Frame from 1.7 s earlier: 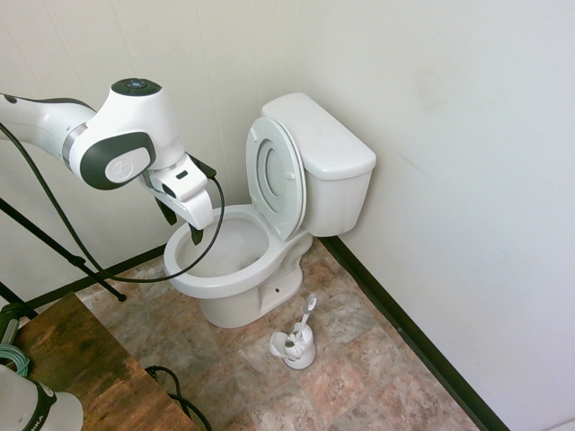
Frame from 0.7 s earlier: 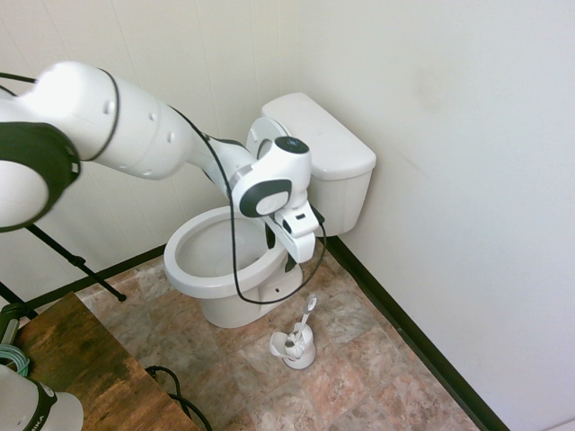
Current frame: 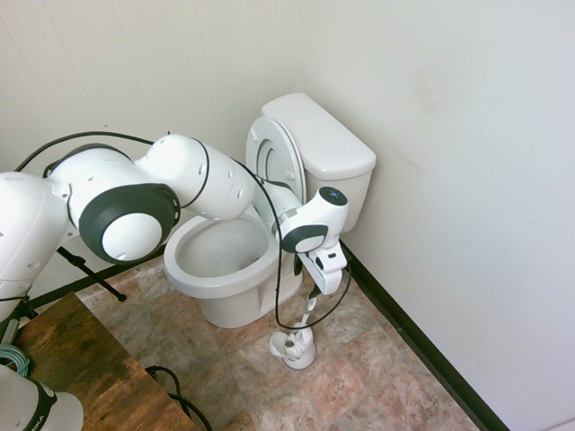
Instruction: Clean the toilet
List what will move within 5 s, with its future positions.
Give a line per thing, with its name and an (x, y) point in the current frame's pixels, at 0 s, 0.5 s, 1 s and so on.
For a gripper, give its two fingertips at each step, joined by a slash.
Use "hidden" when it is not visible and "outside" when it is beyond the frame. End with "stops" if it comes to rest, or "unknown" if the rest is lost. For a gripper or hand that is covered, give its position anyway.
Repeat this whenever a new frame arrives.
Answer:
white toilet brush: (301, 327) (301, 327) (301, 327) (301, 327) (303, 326) (304, 324) (302, 327) (299, 330) (294, 333) (291, 332) (287, 318)
robot gripper: (296, 276)/(310, 298) (302, 289)/(315, 312) (304, 292)/(315, 312) (305, 294)/(315, 312) (310, 297)/(317, 309) (314, 299)/(319, 306) (311, 304)/(315, 310) (304, 311)/(308, 316) (292, 319)/(295, 325) (285, 320)/(288, 325) (278, 302)/(282, 307)

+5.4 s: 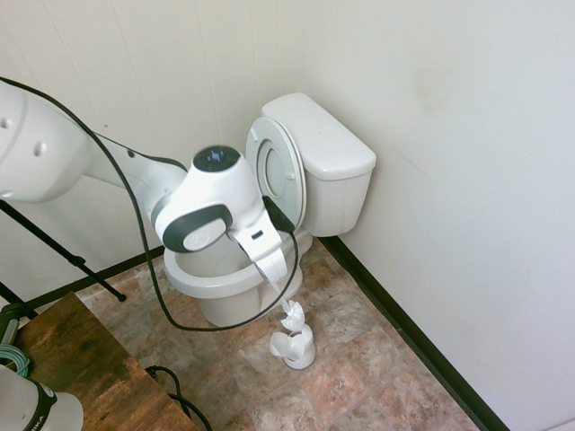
white toilet brush: (283, 297) (240, 240) (221, 203) (219, 199) (230, 218) (227, 221) (219, 230) (222, 241) (229, 242) (234, 228) (237, 224)
robot gripper: (270, 272)/(274, 277) (227, 203)/(232, 208) (206, 167)/(211, 171) (203, 166)/(208, 170) (216, 191)/(220, 193) (212, 192)/(216, 195) (199, 204)/(203, 206) (203, 220)/(208, 223) (213, 223)/(218, 227) (220, 206)/(225, 209) (219, 198)/(224, 201)

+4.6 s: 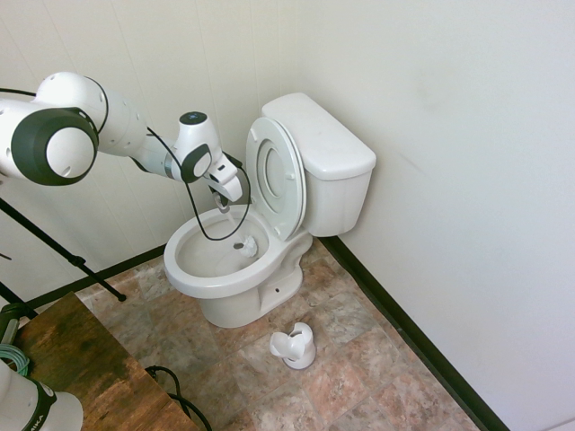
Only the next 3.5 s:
white toilet brush: (235, 225) (238, 223) (240, 221) (246, 244) (264, 286) (276, 305) (282, 313) (287, 319)
robot gripper: (222, 203)/(226, 206) (219, 197)/(223, 200) (215, 190)/(220, 194) (219, 212)/(223, 216) (245, 259)/(249, 263) (264, 283)/(268, 287) (272, 291)/(276, 295) (279, 296)/(283, 301)

